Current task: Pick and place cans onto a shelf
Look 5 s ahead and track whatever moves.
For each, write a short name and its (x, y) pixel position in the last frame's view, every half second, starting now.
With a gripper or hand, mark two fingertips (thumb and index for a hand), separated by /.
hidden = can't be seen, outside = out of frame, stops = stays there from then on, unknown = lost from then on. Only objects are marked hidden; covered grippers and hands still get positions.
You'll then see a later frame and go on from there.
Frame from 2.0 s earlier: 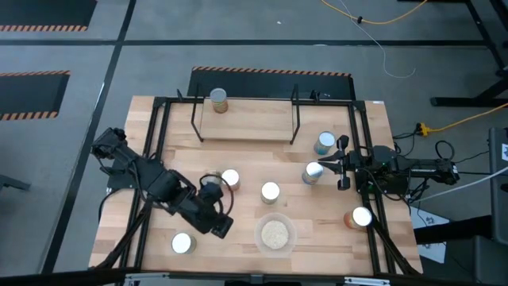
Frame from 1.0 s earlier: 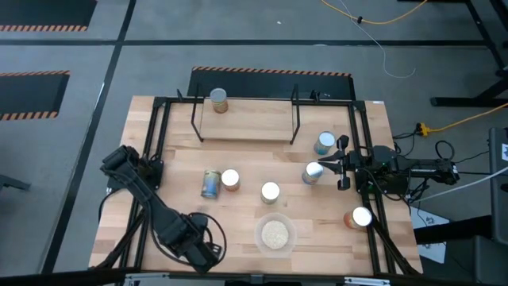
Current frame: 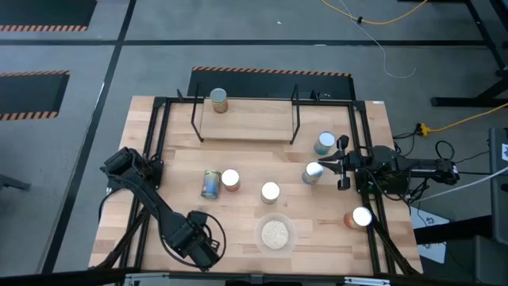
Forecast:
robot's left gripper: (185, 241)/(201, 248) (186, 242)/(201, 249) (186, 242)/(201, 249) (188, 243)/(197, 247) (191, 244)/(195, 246) (192, 245)/(193, 245) (193, 244)/(193, 244) (209, 244)/(209, 244) (233, 230)/(233, 230) (242, 186)/(242, 186) (238, 140)/(238, 140)

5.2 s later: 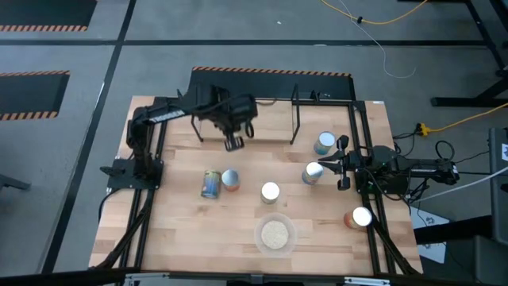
robot's left gripper: (236, 126)/(236, 126) (224, 111)/(224, 111) (217, 119)/(217, 119) (217, 123)/(217, 123) (219, 122)/(219, 122) (219, 123)/(219, 123) (219, 123)/(220, 124) (219, 122)/(220, 124) (222, 119)/(223, 121) (230, 122)/(231, 124) (240, 160)/(241, 163)

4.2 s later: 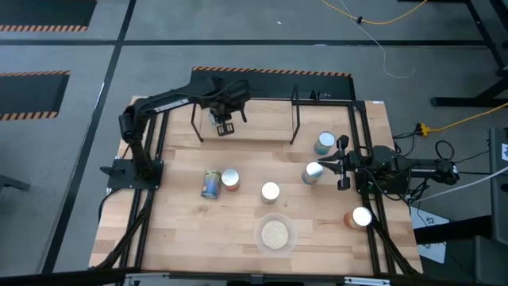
robot's left gripper: (224, 114)/(225, 116) (238, 140)/(239, 143) (242, 166)/(242, 169) (249, 167)/(249, 170) stops
robot's right gripper: (318, 163)/(318, 160) (318, 162)/(318, 160) (324, 156)/(324, 150) (346, 143)/(345, 134) (342, 174)/(337, 167) (339, 191)/(337, 184) (342, 206)/(342, 198) (359, 211)/(361, 202) stops

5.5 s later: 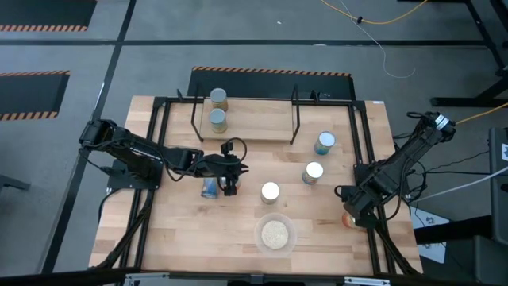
orange-labelled can: (356, 218) (352, 218) (329, 206) (283, 166) (266, 136) (257, 118) (258, 120) (258, 121) (259, 118) stops
hand on the right: outside outside outside outside outside (287, 274)/(285, 268) (286, 273)/(284, 266) (284, 270)/(283, 264) (281, 267)/(281, 261) (278, 264)/(278, 258) (274, 273)/(277, 268)
robot's left gripper: (249, 168)/(249, 170) (240, 161)/(240, 164) (218, 164)/(218, 167) (214, 170)/(213, 172) stops
robot's right gripper: (360, 207)/(360, 207) (357, 208)/(357, 208) (334, 193)/(334, 193) (287, 151)/(287, 151) (261, 109)/(261, 109) (263, 107)/(263, 107) (264, 110)/(264, 110) (263, 110)/(263, 109) (261, 108)/(261, 107) (258, 107)/(257, 103) (254, 108)/(254, 105)

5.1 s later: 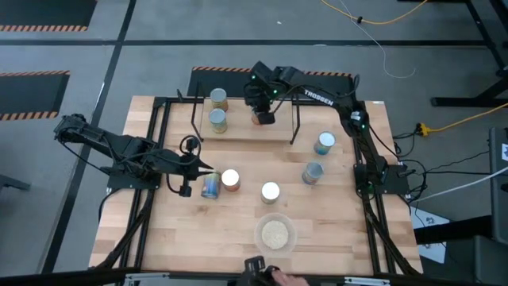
orange-labelled can: (260, 114) (260, 114) (259, 114) (259, 114) (259, 114) (259, 114) (259, 113) (258, 110) (255, 106) (247, 104) (242, 101)
hand on the right: (274, 276)/(276, 270) outside outside outside outside outside outside (274, 284)/(276, 280) (271, 282)/(272, 277) (264, 277)/(266, 273) (264, 273)/(265, 268)
robot's right gripper: (253, 110)/(252, 107) (252, 109)/(252, 105) (251, 104)/(253, 101) (251, 106)/(252, 104) (250, 109)/(252, 106) (252, 106)/(254, 103) (253, 109)/(255, 106) (252, 108)/(253, 106) (250, 106)/(250, 106) (241, 105)/(241, 105) (242, 100)/(242, 100)

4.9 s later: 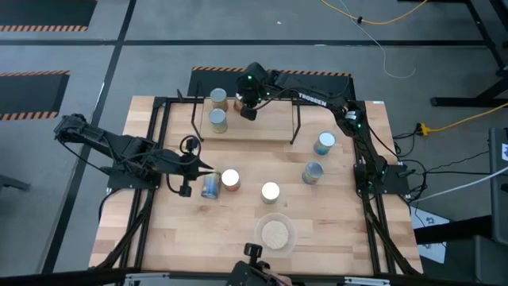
robot's right gripper: (242, 100)/(242, 100) (241, 103)/(241, 103) (241, 103)/(242, 103) (241, 103)/(242, 102) (241, 103)/(241, 102) (241, 105)/(242, 100) (240, 105)/(242, 99) (252, 99)/(253, 93) (275, 122)/(275, 115) (281, 138)/(280, 131) (292, 157)/(290, 150)

